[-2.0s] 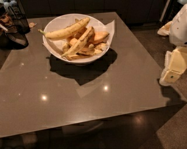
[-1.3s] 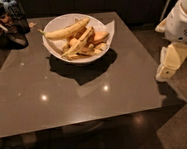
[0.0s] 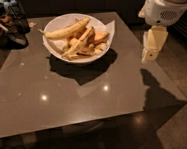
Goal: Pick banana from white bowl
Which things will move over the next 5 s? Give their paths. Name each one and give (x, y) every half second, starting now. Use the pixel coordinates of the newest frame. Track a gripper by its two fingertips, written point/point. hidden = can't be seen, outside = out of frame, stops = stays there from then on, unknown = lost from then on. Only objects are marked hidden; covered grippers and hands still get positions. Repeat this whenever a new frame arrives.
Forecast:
robot gripper: (146, 62)/(140, 16) (140, 54)/(133, 8) (136, 49)/(128, 2) (132, 41)/(124, 0) (128, 40)/(120, 0) (123, 41)/(112, 1) (116, 45)/(101, 5) (111, 45)/(95, 10) (107, 44)/(91, 14) (102, 43)/(88, 17) (99, 43)/(85, 20)

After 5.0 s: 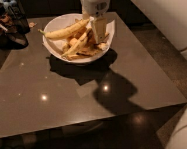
brown-spotted banana: (79, 42) (79, 42) (79, 42) (79, 42) (79, 42) (79, 42) (79, 42) (80, 42) (80, 42) (82, 44) (87, 41)
robot gripper: (99, 43)/(85, 20) (96, 44)/(84, 24) (94, 46)/(82, 28) (94, 47)/(81, 30) (93, 46)/(81, 31) (92, 46)/(81, 31) (91, 47)/(80, 32) (91, 47)/(81, 34) (91, 47)/(82, 37) (91, 47)/(84, 39) (93, 46)/(87, 38)

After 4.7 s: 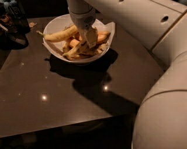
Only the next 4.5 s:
brown-spotted banana: (83, 44) (89, 40) (94, 38) (98, 35) (96, 33) (92, 33) (84, 38) (68, 47) (52, 54) (39, 58)
robot gripper: (90, 48)/(84, 40) (95, 45)/(88, 37) (99, 44)/(93, 34) (101, 42)/(97, 31) (100, 41)/(95, 28) (98, 41)/(93, 27) (89, 46)/(84, 31) (74, 56)/(68, 40) (58, 64)/(52, 46) (47, 68)/(40, 50)

